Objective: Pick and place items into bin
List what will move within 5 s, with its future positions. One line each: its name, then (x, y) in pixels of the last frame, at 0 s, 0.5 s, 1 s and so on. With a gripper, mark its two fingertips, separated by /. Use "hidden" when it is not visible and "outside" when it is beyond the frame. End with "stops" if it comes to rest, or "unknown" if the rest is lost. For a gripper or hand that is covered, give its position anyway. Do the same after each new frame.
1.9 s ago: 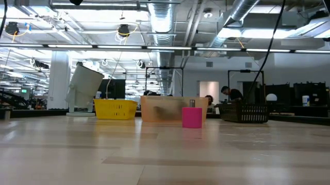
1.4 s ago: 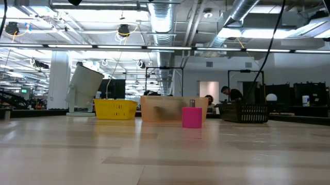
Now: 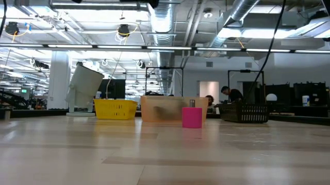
small black block: hidden hidden (109, 54) (111, 70) (113, 84) (114, 93) hidden hidden hidden hidden hidden
robot's left gripper: outside (97, 14)/(97, 13) (100, 45)/(102, 44) (104, 68)/(105, 68) (107, 81)/(108, 81) (106, 93)/(106, 94) (108, 92)/(109, 93) (98, 93)/(100, 95) (103, 59)/(107, 57) (99, 17)/(101, 10) (96, 12)/(98, 5)
robot's right gripper: outside (137, 18)/(138, 25) (140, 22)/(141, 29) (140, 21)/(141, 28) (140, 20)/(141, 27) (140, 20)/(141, 27) (140, 20)/(141, 27) (145, 24)/(146, 31) (206, 36)/(202, 44) (227, 32)/(224, 36) outside

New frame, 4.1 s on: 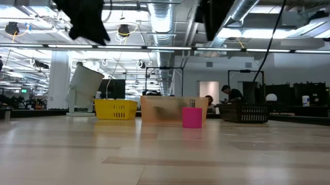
robot's left gripper: (106, 47)/(109, 44) (97, 14)/(100, 6) (96, 12)/(98, 5) (96, 12)/(98, 4) (96, 12)/(98, 4) (97, 10)/(100, 2) (123, 8)/outside (148, 30)/(147, 18) (169, 55)/(167, 44) (172, 54)/(170, 43) (171, 43)/(170, 29)
robot's right gripper: (213, 33)/(209, 41) (231, 32)/(229, 35) outside (253, 29)/(256, 35) (240, 71)/(245, 74) (247, 115)/(250, 113) (273, 123)/(273, 120) (290, 131)/(288, 127) (287, 129)/(286, 125) (264, 128)/(265, 126) (241, 120)/(244, 121)

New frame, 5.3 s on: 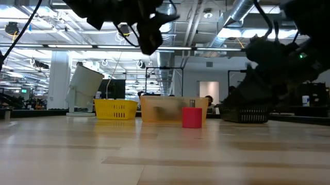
robot's left gripper: (178, 18)/(176, 2) (182, 3)/outside (183, 5)/outside (182, 8)/outside (181, 12)/outside (180, 10)/outside (180, 10)/outside (180, 10)/outside (180, 10)/outside (180, 11)/outside (178, 9)/outside
robot's right gripper: (225, 106)/(229, 109) (219, 101)/(226, 108) (217, 105)/(223, 109) (213, 134)/(220, 131) (203, 134)/(212, 131) (193, 130)/(202, 127) (189, 130)/(199, 127) (188, 128)/(198, 126) (188, 128)/(196, 126) (189, 128)/(195, 127) (185, 126)/(190, 125)

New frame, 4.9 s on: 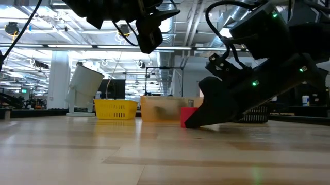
pink cylinder: (191, 117) (178, 91) (182, 42) (190, 13) hidden hidden hidden hidden hidden hidden hidden
robot's left gripper: (179, 11)/outside outside outside outside outside outside outside outside outside outside outside
robot's right gripper: (188, 127)/(194, 127) (173, 103)/(178, 103) (179, 48)/(183, 52) (190, 13)/(193, 20) outside outside outside outside outside outside outside

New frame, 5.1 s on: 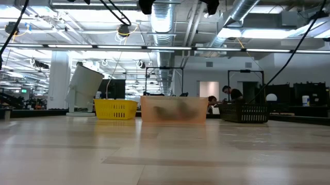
pink cylinder: hidden hidden hidden hidden hidden hidden hidden (113, 61) (109, 74) (112, 84) hidden
robot's left gripper: outside outside outside outside outside outside (123, 39)/(128, 38) (120, 63)/(126, 61) (114, 73)/(120, 71) (118, 85)/(123, 84) (123, 90)/(128, 90)
robot's right gripper: outside outside outside outside outside (183, 7)/(183, 17) (198, 35)/(198, 43) stops

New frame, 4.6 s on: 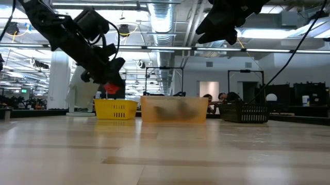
robot's left gripper: (119, 87)/(124, 87) (123, 90)/(129, 89) (124, 87)/(130, 86) (132, 36)/(134, 27) (101, 2)/outside (96, 1)/outside (96, 16)/(93, 5) (93, 41)/(93, 33) (89, 63)/(90, 59) (86, 74)/(86, 72) (87, 62)/(86, 59)
robot's right gripper: (197, 35)/(198, 42) (197, 34)/(198, 42) (197, 35)/(198, 42) (193, 24)/(195, 34) outside outside (283, 5)/(272, 18) (275, 29)/(266, 39) stops

